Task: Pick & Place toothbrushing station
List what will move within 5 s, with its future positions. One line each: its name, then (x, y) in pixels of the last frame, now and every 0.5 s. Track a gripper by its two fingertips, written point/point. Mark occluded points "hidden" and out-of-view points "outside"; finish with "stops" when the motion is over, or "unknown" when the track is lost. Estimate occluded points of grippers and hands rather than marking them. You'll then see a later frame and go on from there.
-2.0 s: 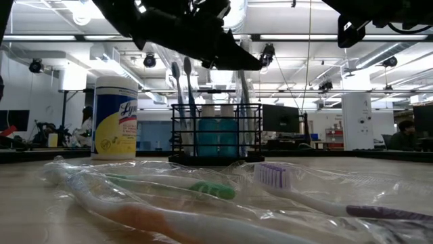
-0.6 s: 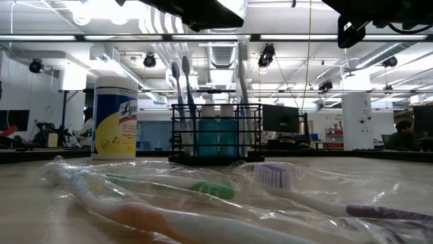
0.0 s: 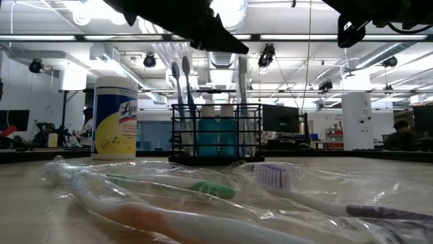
robot's left gripper: (242, 47)/(242, 46) (243, 30)/(243, 30) outside outside (118, 4)/(117, 4) outside (114, 8)/(114, 8) (103, 26)/(103, 25) (109, 62)/(109, 62) stops
robot's right gripper: outside outside outside outside outside outside outside outside (304, 6)/(304, 7) (308, 9)/(308, 9) (304, 32)/(304, 32)

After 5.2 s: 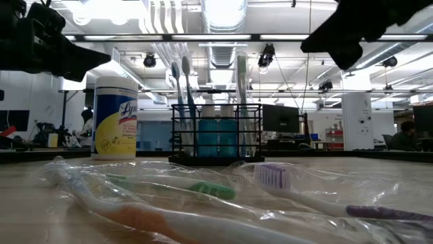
purple wrapped toothbrush: (365, 207) (365, 207) (365, 207) (365, 207) (365, 207) (370, 208) (366, 202) (327, 93) (291, 9) (268, 16) (257, 21)
robot's right gripper: (304, 47)/(303, 49) (305, 71)/(303, 83) (316, 119)/(312, 135) (309, 135)/(324, 153) (347, 186)/(362, 197) outside outside (266, 104)/(267, 105) outside outside outside

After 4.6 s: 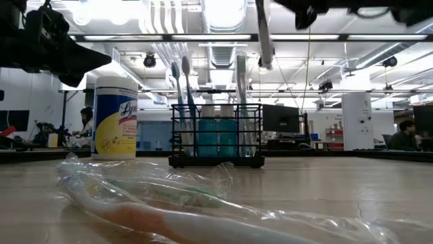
purple wrapped toothbrush: (262, 22) (255, 20) (244, 39) (243, 34) (245, 38) (240, 47) (236, 62) (236, 87) (239, 102) stops
robot's left gripper: (107, 62)/(107, 62) (107, 62)/(107, 61) (107, 61)/(107, 60) (106, 26)/(106, 26) (116, 22)/(116, 22) stops
robot's right gripper: outside outside (245, 22)/(245, 22) (244, 2)/(244, 2) (248, 24)/(248, 24) (255, 20)/(255, 20) (238, 45)/(238, 45) (237, 73)/(237, 73) (238, 89)/(238, 89) (237, 74)/(239, 79) (275, 12)/(273, 20)

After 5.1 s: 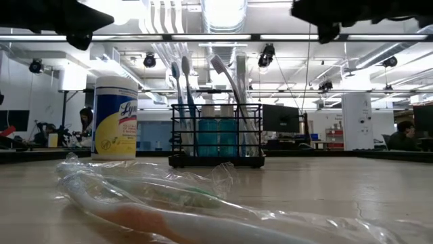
bright green wrapped toothbrush: (143, 185) (143, 185) (143, 185) (143, 185) (143, 185) (143, 185) (143, 185) (143, 185) (147, 184) (166, 180) (191, 178)
robot's left gripper: (116, 26)/(116, 26) (107, 44)/(106, 43) (100, 87)/(90, 84) (114, 111)/(73, 111) (93, 44)/(86, 42) (71, 15)/(70, 15) (62, 3)/(60, 2) stops
robot's right gripper: (289, 8)/(287, 14) (319, 29)/(318, 29) (324, 57)/(324, 57) (318, 46)/(318, 46) outside outside (78, 79)/(111, 100) (75, 112)/(111, 131) (52, 140)/(96, 155) (105, 185)/(140, 187) (102, 102)/(133, 112)

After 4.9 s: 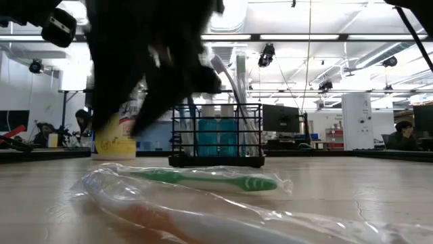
bright green wrapped toothbrush: (191, 178) (191, 178) (191, 178) (191, 178) hidden hidden hidden (234, 8) (218, 7) (201, 6) (193, 5)
robot's left gripper: (64, 1)/(63, 0) (64, 2)/(63, 0) (64, 1)/(63, 0) outside outside outside (121, 2)/(120, 2) outside outside outside outside
robot's right gripper: (109, 139)/(139, 143) (160, 126)/(180, 129) (193, 197)/(208, 187) (190, 186)/(191, 186) (163, 37)/(164, 38) outside outside outside outside outside outside

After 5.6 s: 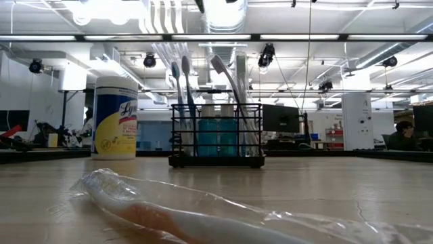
bright green wrapped toothbrush: (199, 3) hidden (119, 14) (107, 27) (99, 21) (108, 20) (146, 39) (163, 50) (179, 60) (187, 88) (190, 102)
robot's left gripper: outside outside outside (106, 3)/(105, 2) (96, 17)/(95, 16) (104, 0)/outside (146, 6)/(145, 5) (172, 6)/(171, 5) (186, 30)/(185, 30) (194, 67)/(194, 67) (199, 89)/(198, 89)
robot's right gripper: outside outside outside outside (346, 12)/(346, 12) (345, 20)/(345, 20) (346, 16)/(346, 17) stops

